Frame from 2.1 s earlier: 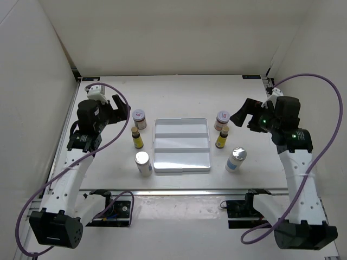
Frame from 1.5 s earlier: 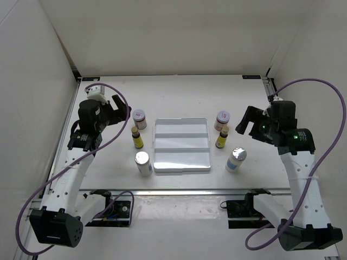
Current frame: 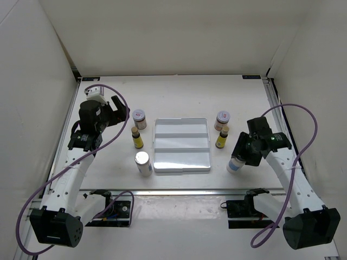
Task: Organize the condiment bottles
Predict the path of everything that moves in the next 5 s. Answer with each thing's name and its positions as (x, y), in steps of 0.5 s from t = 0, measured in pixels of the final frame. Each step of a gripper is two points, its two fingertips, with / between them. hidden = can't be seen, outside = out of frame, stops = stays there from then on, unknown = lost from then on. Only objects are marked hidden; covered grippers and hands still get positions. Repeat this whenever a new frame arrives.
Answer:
silver-lidded shaker with blue label: (237, 160) (217, 145) (201, 150) stops
silver-lidded white shaker: (143, 164) (143, 164) (143, 164) (143, 164) (143, 164) (143, 164) (143, 164) (144, 162) (148, 156) (158, 151) (160, 151)
robot's left gripper: (112, 113)/(128, 109) (111, 113)/(128, 109) (111, 114)/(128, 109) (114, 115)/(131, 111) (124, 127)/(140, 123) (137, 142)/(155, 142) (133, 153)/(151, 150) (137, 155)/(150, 154) (141, 139)/(154, 137) (152, 138)/(165, 138) (154, 143)/(166, 143)
robot's right gripper: (233, 156)/(245, 162) (215, 142)/(228, 145) (195, 148)/(208, 148) (189, 146)/(209, 145) (187, 144)/(208, 141) (199, 144)/(221, 140) (197, 145)/(219, 141) (198, 147)/(219, 143) (198, 147)/(220, 143) (201, 146)/(223, 143) (203, 146)/(225, 143)

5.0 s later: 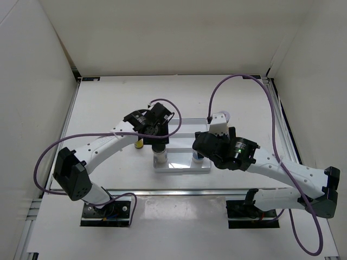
small yellow-label bottle: hidden hidden (222, 138) (222, 138) (222, 138) (223, 138) (219, 132) (204, 131) (202, 137) stops
robot's left gripper: (154, 143)/(166, 143) (151, 141)/(170, 141) (110, 117)/(132, 113) (93, 131)/(112, 126) (95, 129)/(114, 123) (96, 129)/(115, 124) (96, 129)/(116, 124) (97, 129)/(116, 124) (97, 129)/(116, 124) (99, 130)/(118, 125) (116, 123)/(135, 120)
robot's right gripper: (203, 146)/(225, 143) (202, 149)/(224, 145) (212, 143)/(234, 141) (226, 129)/(247, 131) (223, 129)/(239, 131) (225, 129)/(230, 130) (221, 123)/(227, 124) (204, 121)/(210, 120) (202, 127)/(207, 127) (196, 127)/(213, 125) (201, 118)/(222, 117)

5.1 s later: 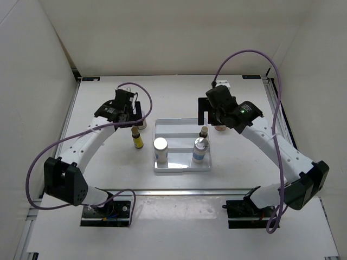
small yellow-label bottle: (137, 138) (137, 138) (139, 135) (144, 128) (150, 125) (157, 132) (160, 135) stops
robot's left gripper: (119, 124)/(138, 122) (128, 126)/(141, 125) (132, 130)/(141, 129) (133, 129)/(139, 128) (148, 117)/(155, 116) (156, 124)/(162, 124) (152, 124)/(167, 124) (141, 112)/(161, 112) (96, 121)/(116, 117) (95, 128)/(114, 123) (97, 128)/(116, 123)
robot's right gripper: (201, 119)/(222, 118) (202, 122)/(223, 121) (202, 122)/(223, 121) (202, 122)/(223, 121) (203, 124)/(224, 123) (205, 125)/(226, 124) (205, 127)/(226, 126) (205, 129)/(226, 129) (207, 119)/(227, 119) (206, 108)/(225, 109) (209, 112)/(227, 113)

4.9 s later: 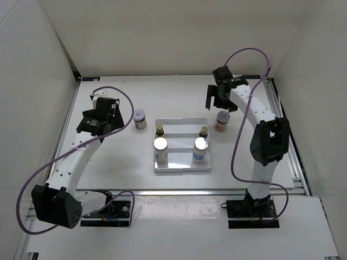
short white-lidded sauce jar: (222, 121) (222, 121) (222, 121) (221, 121) (221, 121) (205, 109) (197, 121) (196, 120) (198, 123) stops
robot's left gripper: (97, 128)/(116, 123) (98, 128)/(117, 123) (98, 128)/(117, 124) (99, 129)/(118, 124) (99, 129)/(118, 124) (99, 129)/(118, 124) (99, 128)/(118, 124) (99, 128)/(118, 124) (99, 128)/(118, 124) (104, 126)/(122, 122) (123, 110)/(140, 107)
robot's right gripper: (210, 109)/(229, 111) (208, 114)/(226, 115) (214, 114)/(232, 115) (216, 120)/(229, 121) (216, 120)/(228, 120) (199, 110)/(212, 109) (192, 121)/(204, 118) (191, 122)/(203, 120) (192, 126)/(204, 124) (193, 123)/(211, 119) (199, 102)/(219, 99)

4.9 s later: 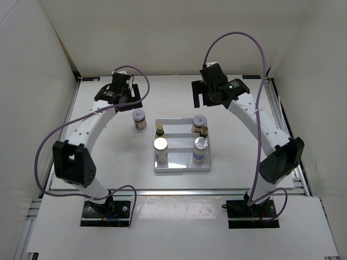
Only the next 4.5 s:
short white-lidded sauce jar: (139, 119) (139, 119) (142, 118) (149, 109) (167, 116) (168, 115) (162, 123) stops
robot's left gripper: (120, 109)/(138, 106) (132, 115)/(149, 113) (135, 118)/(147, 117) (145, 105)/(158, 105) (161, 113)/(173, 115) (163, 112)/(175, 113) (157, 120)/(169, 121) (154, 120)/(168, 122) (151, 113)/(167, 116) (90, 111)/(110, 105)
robot's right gripper: (198, 103)/(218, 100) (198, 111)/(218, 108) (199, 116)/(218, 113) (200, 122)/(219, 119) (199, 124)/(218, 120) (200, 125)/(219, 121) (200, 125)/(219, 121) (200, 125)/(219, 122) (201, 125)/(220, 122) (212, 123)/(232, 121)

